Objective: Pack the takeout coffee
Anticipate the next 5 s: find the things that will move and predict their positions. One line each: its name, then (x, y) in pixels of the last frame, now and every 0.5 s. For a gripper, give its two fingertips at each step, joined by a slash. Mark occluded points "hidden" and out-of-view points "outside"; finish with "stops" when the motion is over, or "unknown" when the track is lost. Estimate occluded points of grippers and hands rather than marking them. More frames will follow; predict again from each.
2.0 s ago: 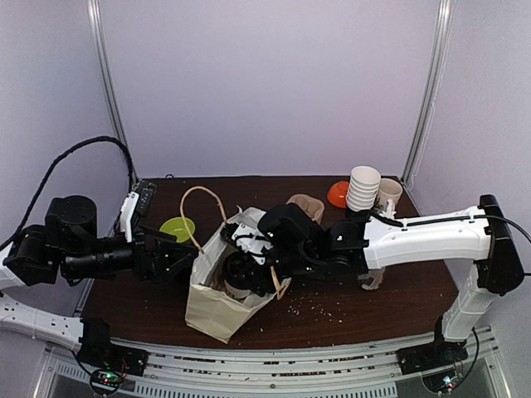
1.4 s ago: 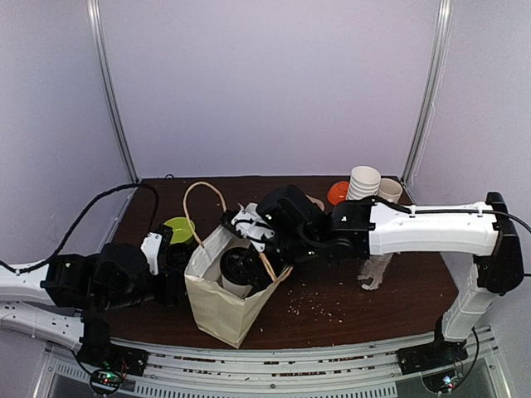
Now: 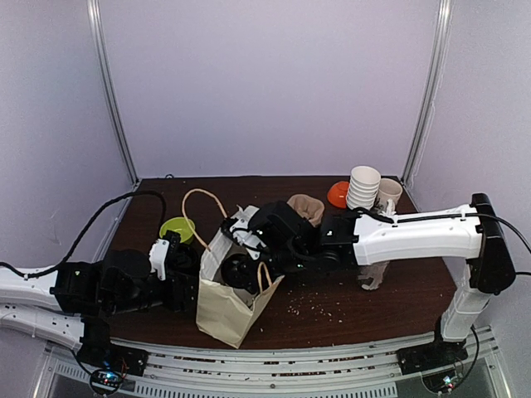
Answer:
coffee cup with black lid: (238, 278) (248, 273) (258, 268) (261, 266) (261, 267) (258, 270) (256, 272) (256, 272) (256, 272) (255, 273) (253, 276)
robot's left gripper: (190, 278)/(208, 284) (190, 278)/(209, 284) (190, 277)/(210, 283) (189, 277)/(212, 284) (187, 275)/(213, 283) (167, 247)/(194, 252) (184, 239)/(213, 250) (203, 240)/(221, 248) (215, 244)/(221, 246) stops
robot's right gripper: (233, 277)/(251, 258) (241, 271)/(260, 251) (252, 267)/(271, 246) (255, 262)/(275, 242) (254, 266)/(273, 246) (249, 271)/(268, 251) (248, 273)/(267, 253) (248, 273)/(267, 254) stops

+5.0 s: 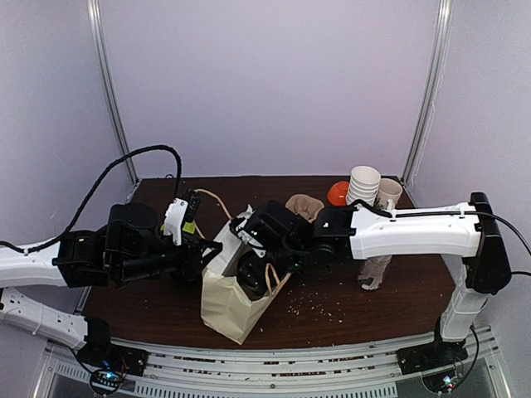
robot's left gripper: (216, 244)/(220, 246) (215, 244)/(220, 246) (215, 243)/(219, 245) (210, 243)/(219, 247) (205, 239)/(229, 252) (190, 231)/(214, 245) (162, 201)/(189, 213) (176, 175)/(207, 189) (182, 184)/(213, 197) (182, 187)/(212, 199) (183, 189)/(213, 202)
robot's right gripper: (245, 276)/(269, 251) (239, 267)/(269, 240) (238, 255)/(270, 229) (241, 227)/(273, 202) (278, 188)/(315, 167) (306, 177)/(347, 160) (351, 184)/(385, 173) (390, 192)/(417, 191) (387, 192)/(408, 193) (383, 195)/(399, 196) (385, 199)/(393, 200)

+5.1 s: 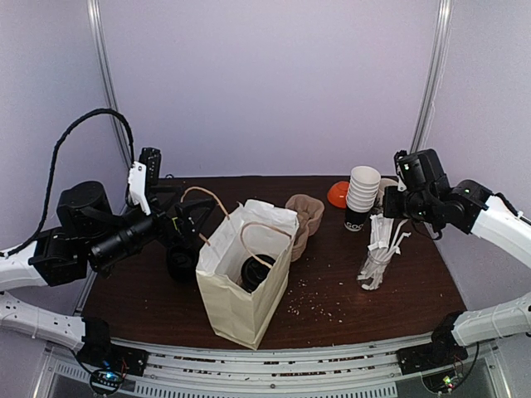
white wrapped straw: (382, 247) (383, 245) (392, 215) (409, 161) (360, 154) (314, 159) (269, 198) (252, 258) (246, 286) hidden hidden
robot's left gripper: (183, 189)/(213, 202) (183, 190)/(213, 203) (184, 191)/(214, 203) (180, 172)/(212, 186) (201, 131)/(234, 149) (179, 144)/(208, 160) (168, 167)/(196, 179) (154, 187)/(181, 195) (157, 192)/(184, 200) (150, 195)/(178, 203) (149, 199)/(177, 206)
robot's right gripper: (385, 199)/(392, 200) (387, 199)/(387, 199) (398, 168)/(398, 168) (420, 108)/(420, 108) (384, 94)/(384, 94) (349, 86)/(349, 86) (271, 146)/(271, 146) (244, 213)/(244, 213) (234, 213)/(244, 216) (282, 157)/(299, 157) (264, 207)/(286, 197)

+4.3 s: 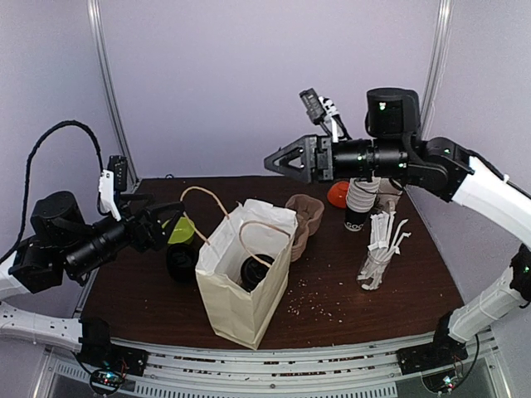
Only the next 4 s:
cream paper bag with handles: (246, 272) (246, 272) (246, 272) (248, 272) (254, 273) (259, 275) (253, 277) stops
robot's left gripper: (155, 196)/(183, 205) (151, 200)/(179, 207) (148, 201)/(176, 208) (147, 203)/(175, 210) (146, 203)/(174, 209) (131, 197)/(159, 199) (126, 195)/(155, 197) stops
robot's right gripper: (266, 163)/(280, 164) (268, 205)/(291, 198) (267, 219)/(283, 209) (266, 225)/(271, 220) (266, 223)/(266, 223) (274, 218)/(274, 218) (261, 231)/(261, 231) (258, 229)/(258, 229) (248, 243)/(259, 230)

